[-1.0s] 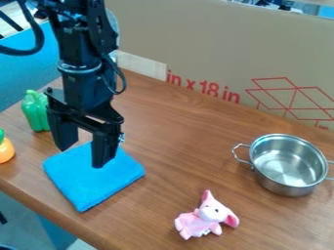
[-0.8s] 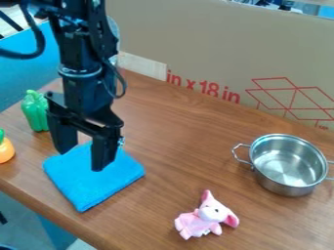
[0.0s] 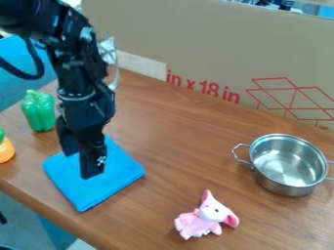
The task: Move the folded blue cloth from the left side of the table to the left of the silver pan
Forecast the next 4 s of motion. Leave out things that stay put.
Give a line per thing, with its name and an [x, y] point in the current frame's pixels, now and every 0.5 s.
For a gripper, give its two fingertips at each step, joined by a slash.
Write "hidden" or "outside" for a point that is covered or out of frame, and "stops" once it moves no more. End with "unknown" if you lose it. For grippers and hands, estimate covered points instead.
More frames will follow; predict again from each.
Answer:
folded blue cloth: [92, 171] [92, 171] [96, 165] [134, 142] [159, 136] [164, 144] stops
black robot gripper: [70, 154]/[88, 177] [66, 164]/[85, 184] [70, 162]/[91, 180] [109, 140]/[131, 153] [134, 131]/[160, 141] [137, 128]/[168, 134] [122, 115]/[157, 119] [98, 118]/[132, 128] [74, 122]/[107, 138]

